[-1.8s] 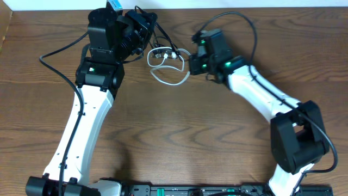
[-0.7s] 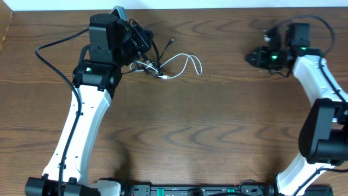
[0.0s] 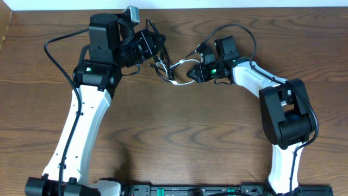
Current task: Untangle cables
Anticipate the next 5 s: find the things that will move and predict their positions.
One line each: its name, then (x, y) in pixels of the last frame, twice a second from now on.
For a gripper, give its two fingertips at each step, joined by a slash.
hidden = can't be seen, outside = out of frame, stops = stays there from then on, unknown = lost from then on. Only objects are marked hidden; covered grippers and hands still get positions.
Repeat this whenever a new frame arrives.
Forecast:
white cable: (182, 71) (221, 61) (248, 64) (245, 76) (240, 79) (241, 62) (250, 59) (258, 56) (262, 54) (262, 55) (263, 57)
long black cable: (165, 56) (175, 52) (185, 56) (196, 78) (202, 84) (209, 73) (208, 85) (212, 91) (216, 87) (209, 81) (204, 79)
short black cable: (161, 57) (168, 51) (177, 55) (188, 81) (193, 89) (202, 79) (202, 87) (208, 91) (212, 87) (205, 82) (201, 81)
robot's left gripper: (163, 38)/(164, 38) (142, 38)/(143, 38) (126, 45)/(126, 44) (129, 62)/(133, 60) (173, 73)/(181, 72) (196, 74)/(205, 75) (197, 72)/(206, 72) (203, 76)/(212, 76) (224, 85)/(235, 86) (225, 79)/(236, 81) (229, 81)/(230, 81)
robot's right gripper: (189, 74)/(195, 72) (244, 62)/(244, 62) (287, 71)/(287, 71) (275, 70)/(275, 70) (246, 70)/(246, 70) (247, 42)/(247, 42) (251, 30)/(251, 30) (269, 22)/(269, 22) (270, 29)/(270, 29) (270, 32)/(270, 32) (269, 34)/(269, 34)

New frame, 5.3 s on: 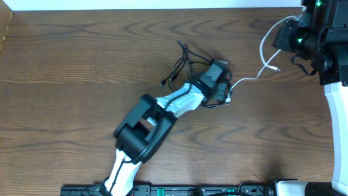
white cable: (263, 59) (266, 72) (247, 90) (247, 91) (243, 90) (240, 89) (237, 87) (234, 85) (231, 85) (227, 85) (225, 84)
long black cable: (199, 79) (186, 87) (184, 87) (184, 87) (182, 85) (180, 84) (178, 83) (176, 81) (173, 79) (168, 77) (167, 76)
short black cable: (196, 81) (182, 88) (179, 88) (181, 88) (178, 86) (176, 86) (175, 85) (173, 83) (169, 81) (165, 78) (164, 77)
robot's left gripper: (216, 87)/(217, 87) (199, 80)/(200, 80) (194, 77)/(195, 77) (197, 74)/(197, 74) (192, 72)/(192, 72) (186, 69)/(187, 69) (184, 69)/(184, 69) (176, 66)/(177, 66) (169, 61)/(170, 61) (166, 61)/(167, 61) (163, 61)/(164, 61)
robot's right gripper: (287, 29)/(287, 29) (324, 47)/(324, 47) (265, 45)/(287, 47) (211, 71)/(222, 55) (210, 74)/(218, 59) (204, 76)/(210, 62) (205, 70)/(205, 70) (242, 37)/(242, 37) (202, 49)/(207, 46) (186, 59)/(194, 58) (180, 58)/(189, 56)

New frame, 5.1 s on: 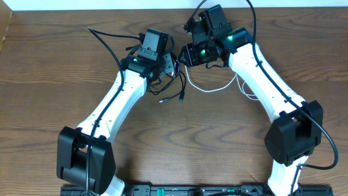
white cable: (225, 84) (225, 84) (225, 84) (225, 85) (224, 85) (224, 85) (226, 84) (228, 83) (228, 83) (226, 80) (245, 81)
long black cable: (167, 76) (167, 77) (167, 78) (168, 81) (170, 89) (172, 94) (173, 90) (174, 85) (174, 84) (174, 85) (167, 90)
short black cable: (164, 77) (164, 78) (164, 79) (165, 83) (167, 92) (169, 98) (170, 94) (172, 90) (172, 88) (172, 89) (165, 93)
robot's left gripper: (163, 63)/(164, 62) (158, 63)/(159, 62) (158, 63)/(159, 63) (162, 66)/(163, 66) (172, 70)/(172, 69) (176, 64)/(177, 64) (165, 57)/(166, 56) (170, 58)/(171, 58) (171, 59)/(171, 58) (170, 58)/(170, 58) (165, 57)/(166, 57)
robot's right gripper: (179, 59)/(187, 57) (181, 66)/(189, 65) (173, 68)/(179, 67) (178, 69)/(181, 68) (174, 63)/(179, 63) (180, 59)/(185, 59) (213, 55)/(218, 56) (194, 54)/(202, 48) (179, 65)/(181, 54) (185, 48)/(185, 48) (238, 57)/(238, 57)

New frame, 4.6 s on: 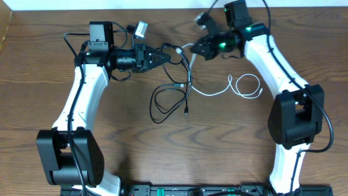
white cable: (226, 79) (249, 81) (273, 83) (283, 73) (343, 27) (340, 28) (338, 28) (328, 26) (310, 25) (308, 31) (308, 31)
long black cable: (175, 85) (165, 91) (156, 96) (147, 98) (156, 100) (156, 100) (156, 100) (157, 100) (158, 99) (169, 86) (191, 63)
short black cable: (172, 89) (163, 94) (154, 99) (146, 101) (153, 102) (154, 102) (154, 102) (154, 102) (156, 101) (170, 86) (194, 58)
robot's left gripper: (169, 58)/(170, 57) (163, 58)/(163, 58) (138, 65)/(139, 64) (136, 65)/(137, 64) (160, 67)/(161, 67) (165, 67)/(165, 67) (165, 67)/(166, 67) (165, 67)/(166, 67) (165, 67)/(166, 67) (180, 53)/(181, 53) (188, 30)/(189, 30)
robot's right gripper: (197, 50)/(197, 50) (243, 55)/(243, 55) (323, 52)/(323, 52) outside outside outside (347, 17)/(347, 17) outside outside outside/(314, 8) (220, 18)/(235, 11)

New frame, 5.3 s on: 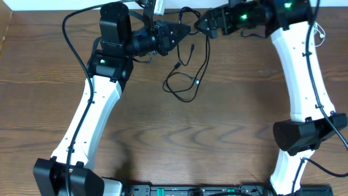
long black cable: (190, 61) (192, 57) (195, 47) (188, 59) (190, 63) (186, 66) (196, 46) (215, 40) (238, 46) (274, 43) (312, 37)
short black cable: (188, 63) (184, 60) (177, 46) (164, 57) (166, 62) (170, 68) (177, 65) (180, 65) (178, 70) (177, 73) (177, 73)
robot's left gripper: (189, 28)/(189, 28) (185, 31)/(185, 31) (163, 26)/(164, 26) (161, 36)/(162, 36) (169, 45)/(169, 45) (161, 53)/(162, 53) (148, 65)/(165, 62) (152, 53)/(172, 48) (164, 64)/(181, 59) (166, 69)/(182, 65) (165, 70)/(182, 66)
robot's right gripper: (196, 25)/(217, 18) (194, 32)/(218, 33) (232, 49)/(255, 53) (214, 47)/(231, 44) (192, 45)/(205, 34) (204, 47)/(204, 47) (217, 33)/(217, 33) (219, 40)/(219, 40) (259, 13)/(259, 13) outside outside

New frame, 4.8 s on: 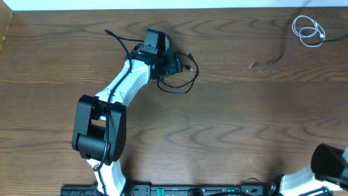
long black cable: (307, 32) (318, 45) (329, 59) (338, 70) stops
short black cable: (177, 73) (177, 73) (177, 73) (177, 73) (177, 73) (177, 73) (177, 74) (204, 64) (308, 70) hidden (343, 117)
robot's left gripper: (165, 70)/(182, 66) (165, 70)/(182, 66) (165, 70)/(182, 66) (165, 68)/(181, 67) (130, 53)/(149, 50) (128, 58)/(147, 55) stops
robot's right gripper: outside outside outside (298, 50)/(320, 61) (220, 43)/(240, 43) (192, 69)/(200, 69) (193, 76)/(197, 76) (217, 58)/(217, 58) (331, 11)/(331, 11) outside outside

